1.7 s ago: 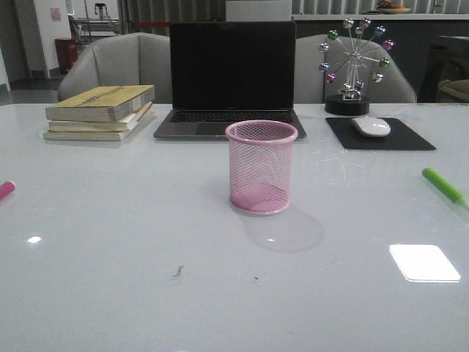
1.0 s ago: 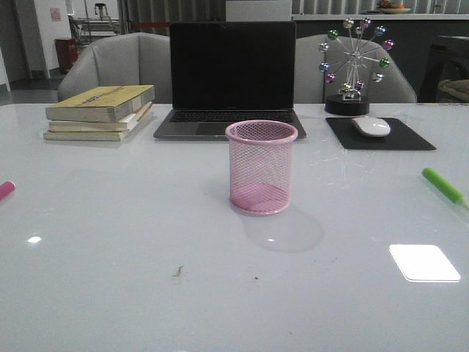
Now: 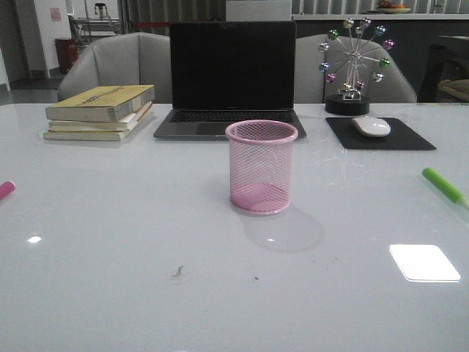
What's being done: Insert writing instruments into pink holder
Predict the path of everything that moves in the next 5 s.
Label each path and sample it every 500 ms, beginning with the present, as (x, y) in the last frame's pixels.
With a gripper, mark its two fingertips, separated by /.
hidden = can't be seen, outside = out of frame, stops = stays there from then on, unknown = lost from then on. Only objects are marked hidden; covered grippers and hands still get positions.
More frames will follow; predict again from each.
green highlighter pen: (447, 188) (447, 188) (447, 188) (447, 188) (447, 188) (447, 188) (447, 188) (447, 188) (446, 189) (448, 191) (405, 131)
robot's right gripper: outside outside outside outside outside outside (456, 169)/outside (441, 193)/outside (437, 203)/(466, 203) (445, 207)/(468, 206) (428, 123)/(450, 122)

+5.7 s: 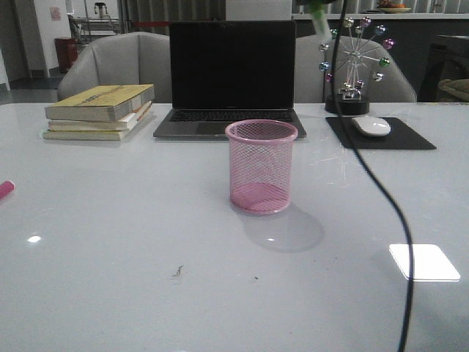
green highlighter pen: (317, 9) (253, 53) (249, 86) (251, 120) (255, 154) (261, 154) stops
robot's right gripper: (303, 2)/(322, 2) (248, 63)/(266, 63) (243, 93)/(260, 92) (245, 119)/(263, 116) (243, 106)/(264, 103) outside outside outside outside outside outside

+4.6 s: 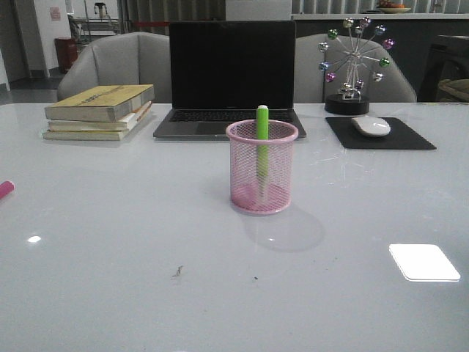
pink highlighter pen: (4, 191) (4, 191) (4, 191) (4, 191) (10, 186) (20, 179) (30, 171) (149, 44) (248, 4) (263, 50) (271, 84)
robot's left gripper: outside outside outside/(5, 165) outside/(9, 191) outside/(10, 206) outside/(4, 209) (29, 174)/(44, 174) outside outside (262, 34)/(277, 32) (271, 71)/(285, 69)

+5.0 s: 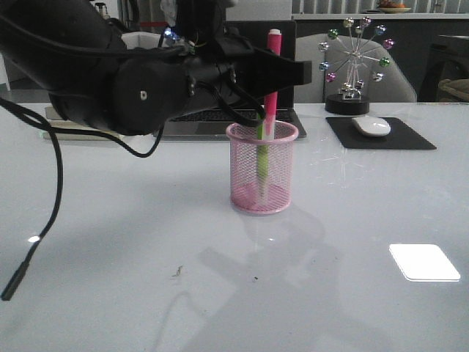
pink highlighter pen: (271, 86) (273, 148) (265, 152) stops
robot's left gripper: (270, 74)/(285, 72) (265, 84)/(288, 82) (247, 34)/(272, 30) outside outside outside outside outside outside outside outside

